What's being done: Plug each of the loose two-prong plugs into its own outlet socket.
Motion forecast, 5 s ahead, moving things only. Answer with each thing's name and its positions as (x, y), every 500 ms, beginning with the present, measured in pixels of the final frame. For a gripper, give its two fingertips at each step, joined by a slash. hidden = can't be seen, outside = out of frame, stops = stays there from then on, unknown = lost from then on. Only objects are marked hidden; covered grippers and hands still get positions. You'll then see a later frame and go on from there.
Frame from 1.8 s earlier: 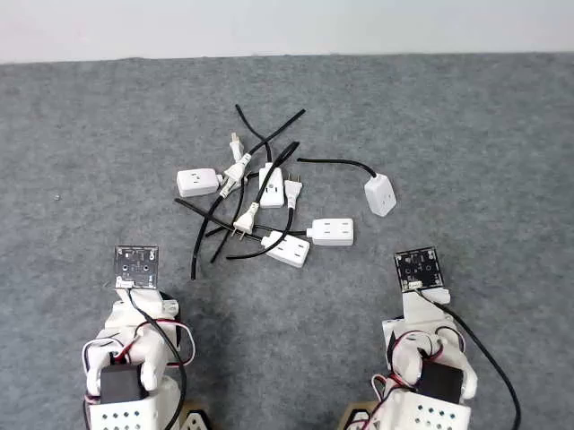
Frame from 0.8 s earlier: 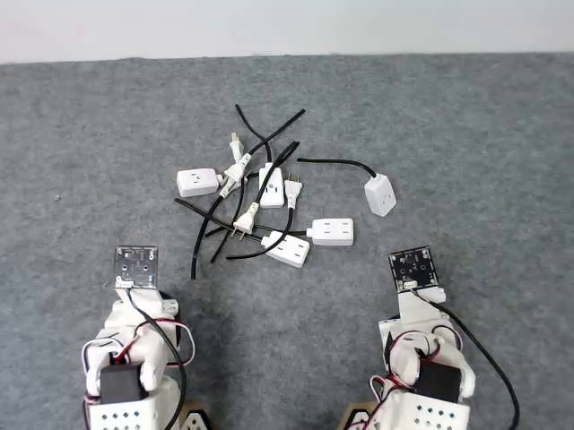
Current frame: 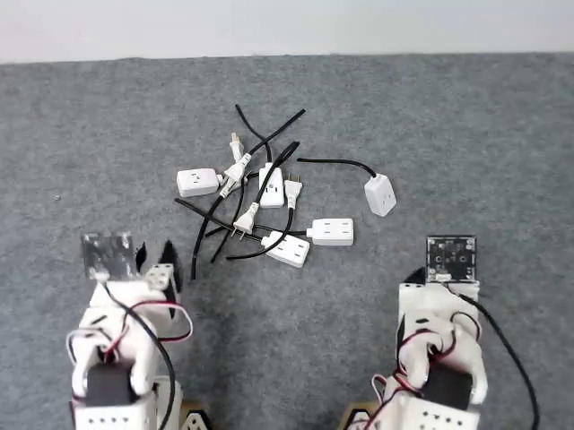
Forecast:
white outlet socket with black cord: (285, 248) (285, 248) (285, 248) (284, 244) (283, 238) (282, 253) (271, 297) (268, 297) stops
white two-prong plug with black cord: (248, 217) (248, 217) (248, 217) (248, 217) (248, 217) (255, 228) (249, 254) stops
white two-prong plug with black cord: (239, 167) (239, 167) (239, 167) (239, 167) (239, 167) (249, 167) (258, 173) stops
left gripper: (143, 242)/(169, 239) (208, 231)/(242, 238) (281, 253)/(317, 254) (276, 249)/(306, 241) (272, 245)/(296, 228) (268, 248)/(294, 244) (258, 283)/(288, 287) (231, 289)/(263, 294) (204, 294)/(237, 301) (177, 294)/(208, 297) (154, 292)/(183, 290)
right gripper: (427, 265)/(441, 266) (412, 273)/(433, 273) (408, 281)/(430, 280) (406, 281)/(429, 279) (404, 281)/(427, 279) (402, 280)/(424, 277) (402, 280)/(424, 277) (402, 277)/(425, 275) (403, 274)/(427, 274) (355, 238)/(381, 239) (300, 205)/(327, 206)

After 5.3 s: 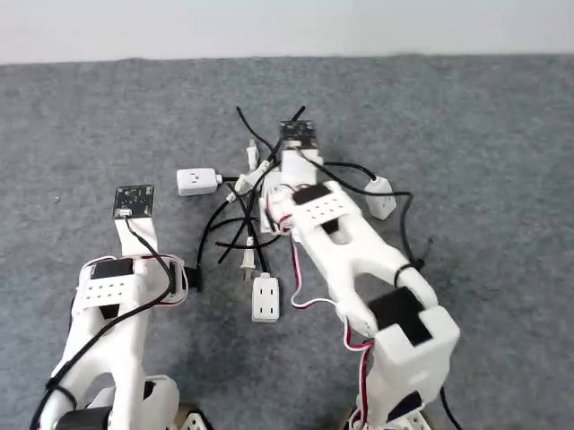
white two-prong plug with black cord: (292, 190) (292, 190) (293, 195) (294, 195) (294, 195) (294, 195) hidden hidden (406, 303) (404, 298) (401, 291)
white two-prong plug with black cord: (248, 254) (246, 255) (246, 255) (246, 255) (246, 255) (243, 243) (238, 225) stops
right gripper: (278, 212)/(304, 211) (275, 219)/(300, 216) (277, 245)/(293, 228) (293, 250)/(291, 227) (291, 247)/(289, 228) (289, 231)/(289, 223) (300, 208)/(303, 202) (333, 188)/(340, 184) (392, 230)/(399, 227) (409, 241)/(422, 239) (414, 240)/(436, 238)

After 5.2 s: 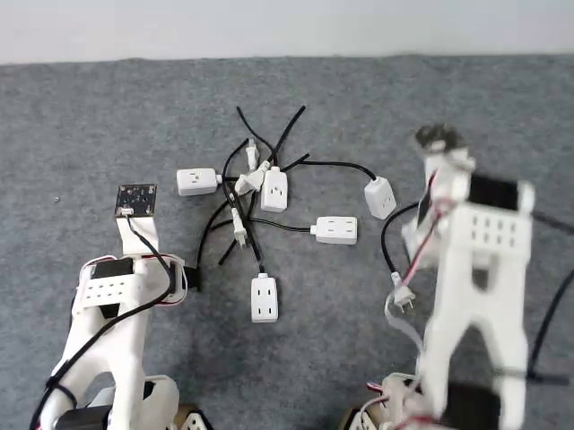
white outlet socket with black cord: (379, 196) (379, 196) (379, 196) (380, 194) (390, 181) (398, 171) stops
white two-prong plug with black cord: (400, 288) (400, 288) (400, 288) (400, 288) (399, 288) (398, 289) (400, 294) (401, 299) (338, 275) (276, 251) (256, 254)
left gripper: (152, 288)/(180, 286) (152, 288)/(180, 286) (152, 288)/(180, 286) (152, 288)/(180, 286) (152, 288)/(180, 286) (152, 288)/(180, 286) (152, 288)/(180, 286) (152, 288)/(180, 286) (161, 285)/(187, 291) (170, 282)/(194, 295) (170, 288)/(193, 302)
right gripper: (416, 240)/(441, 237) (394, 279)/(417, 265) (389, 286)/(411, 270) (388, 283)/(410, 267) (390, 280)/(408, 266) (391, 279)/(407, 267) (393, 285)/(405, 274) (394, 290)/(404, 280) (334, 275)/(344, 265) (274, 260)/(284, 250) (252, 263)/(262, 253)

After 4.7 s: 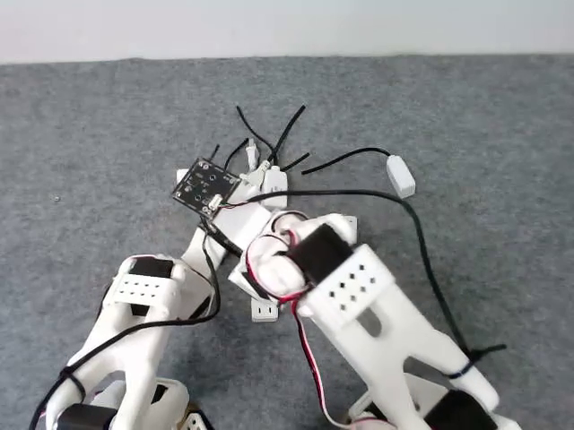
white two-prong plug with black cord: (251, 242) (259, 262) (260, 281) hidden hidden (351, 291) (349, 291) (348, 290) (349, 291) (355, 283) hidden
left gripper: (173, 281)/(196, 297) (169, 292)/(191, 305) (167, 297)/(188, 308) (167, 297)/(188, 308) (167, 297)/(188, 308) (167, 297)/(188, 308) (167, 297)/(188, 308) (167, 297)/(188, 308) (167, 297)/(188, 308) (167, 297)/(188, 307) (171, 285)/(192, 299)
right gripper: (250, 254)/(260, 244) (253, 269)/(264, 260) (257, 288)/(265, 277) (271, 296)/(279, 284) (302, 294)/(311, 283) (337, 285)/(348, 276) (339, 283)/(356, 272) (336, 282)/(356, 269) (339, 284)/(352, 274) (347, 276)/(359, 269) (289, 273)/(299, 264)

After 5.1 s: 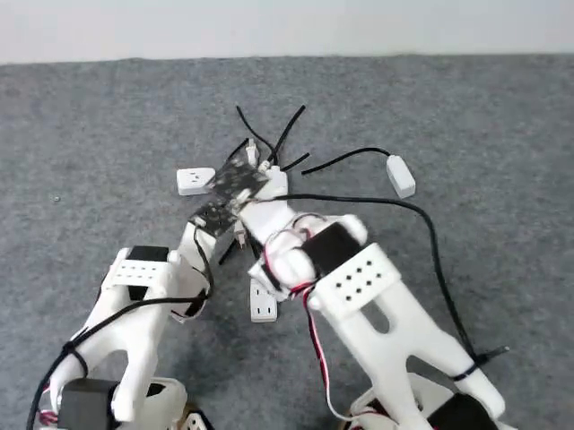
white outlet socket with black cord: (263, 297) (263, 297) (263, 297) (264, 298) (265, 298) (265, 298) (274, 303) hidden hidden hidden hidden
white two-prong plug with black cord: hidden hidden (267, 267) (271, 284) (267, 287) (264, 283) hidden hidden hidden hidden hidden
white two-prong plug with black cord: (238, 225) (238, 225) (238, 225) (238, 225) (237, 225) (236, 226) (227, 231) stops
left gripper: (172, 282)/(193, 297) (169, 290)/(190, 304) (166, 298)/(187, 310) (165, 299)/(187, 311) (165, 299)/(187, 311) (165, 299)/(187, 311) (156, 296)/(177, 307) (163, 291)/(186, 303) (180, 287)/(204, 300) (266, 246)/(287, 268) (317, 217)/(329, 250)
right gripper: (274, 272)/(283, 262) (267, 273)/(278, 263) (261, 273)/(272, 264) (264, 288)/(275, 279) (261, 292)/(273, 283) (254, 292)/(269, 281) (263, 299)/(279, 289) (353, 300)/(369, 296) (491, 293)/(506, 299) (531, 298)/(545, 308) (542, 299)/(556, 309)

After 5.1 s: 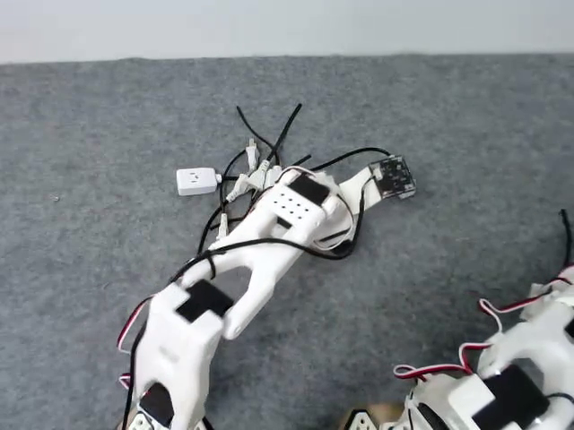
white outlet socket with black cord: (334, 229) (332, 231) (325, 236) (297, 254) (264, 276) (264, 280) stops
white two-prong plug with black cord: hidden hidden hidden hidden hidden hidden (517, 306) (500, 305) stops
white two-prong plug with black cord: (223, 232) (223, 232) (224, 237) (224, 245) hidden (224, 245) stops
left gripper: (325, 212)/(335, 248) (326, 216)/(333, 246) (317, 222)/(332, 241) (284, 241)/(312, 243) (250, 263)/(279, 264) (241, 267)/(274, 271) (206, 269)/(242, 272) (127, 290)/(160, 281) (103, 297)/(133, 282) (96, 291)/(124, 274) (94, 281)/(121, 264)
right gripper: (544, 299)/(558, 309) (541, 297)/(554, 307) (540, 297)/(554, 307) (537, 295)/(551, 305) (529, 293)/(544, 302) (513, 290)/(529, 297) (489, 284)/(508, 289) (417, 229)/(446, 232) (299, 226)/(327, 218) (236, 244)/(260, 231) (229, 248)/(251, 234)

